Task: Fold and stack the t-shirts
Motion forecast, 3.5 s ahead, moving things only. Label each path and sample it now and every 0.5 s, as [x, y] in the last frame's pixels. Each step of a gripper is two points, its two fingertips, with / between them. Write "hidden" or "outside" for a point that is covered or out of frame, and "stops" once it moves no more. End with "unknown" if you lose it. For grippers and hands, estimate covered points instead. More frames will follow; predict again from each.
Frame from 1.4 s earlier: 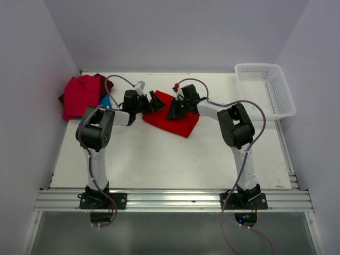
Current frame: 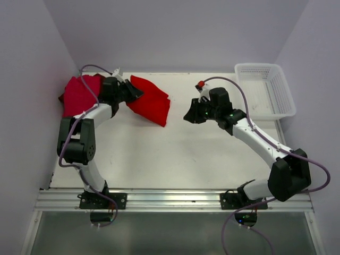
folded red t-shirt: [149, 100] [120, 72] [82, 65] [81, 75] [81, 85] [81, 89] stops
robot's left gripper: [142, 93]/[143, 93] [117, 65]/[118, 64] [78, 60]/[78, 59] [73, 90]/[74, 89] [71, 91]/[75, 78] [56, 71]/[64, 57] [84, 71]/[84, 71] [132, 101]/[147, 105]
robot's right gripper: [185, 118]/[186, 118] [190, 136]/[191, 136] [191, 140]/[192, 140] [192, 143]/[193, 142] [191, 144]/[193, 143] [189, 146]/[194, 145] [190, 148]/[190, 148] [188, 146]/[202, 142]

